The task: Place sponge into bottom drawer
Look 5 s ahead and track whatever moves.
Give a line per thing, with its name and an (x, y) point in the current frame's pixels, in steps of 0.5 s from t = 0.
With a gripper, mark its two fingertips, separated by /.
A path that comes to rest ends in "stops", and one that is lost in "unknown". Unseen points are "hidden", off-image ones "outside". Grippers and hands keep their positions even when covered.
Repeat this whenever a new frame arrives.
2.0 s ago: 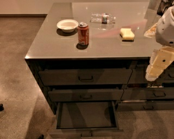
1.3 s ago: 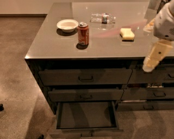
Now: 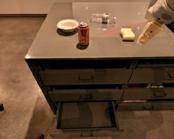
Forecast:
yellow sponge: (127, 34) (127, 34) (127, 34) (127, 34) (127, 34) (127, 34) (127, 34) (130, 32) (138, 27) (143, 37) (142, 42)
robot gripper with yellow fingers: (139, 43)/(149, 10) (129, 42)/(144, 17) (123, 39)/(139, 22) (121, 38)/(135, 25) (121, 38)/(133, 27) (121, 38)/(132, 29) (122, 38)/(131, 30) (129, 33)/(133, 29) (140, 31)/(142, 26) (147, 42)/(148, 36) (146, 47)/(148, 40)

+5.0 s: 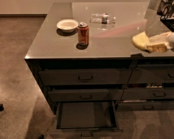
yellow sponge: (142, 42) (144, 71) (148, 86) (138, 96) (126, 114) (123, 112) (113, 112) (104, 115) (99, 116) (92, 114) (86, 113)
robot gripper with yellow fingers: (146, 47)/(148, 40) (151, 77)/(150, 69) (155, 91)/(154, 83) (144, 101)/(143, 93) (130, 119)/(130, 112) (127, 116)/(128, 110) (117, 116)/(118, 110) (107, 119)/(108, 113) (102, 119)/(103, 114) (95, 117)/(96, 112) (89, 116)/(90, 111)

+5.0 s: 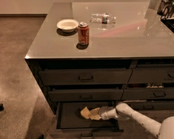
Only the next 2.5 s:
yellow sponge: (86, 113) (85, 114) (84, 114) (84, 115) (87, 115) (91, 114)
robot gripper with yellow fingers: (89, 116)/(90, 111) (88, 117)/(88, 112) (87, 118)/(88, 113) (86, 118)/(87, 113) (86, 122)/(89, 110) (85, 126)/(92, 108)

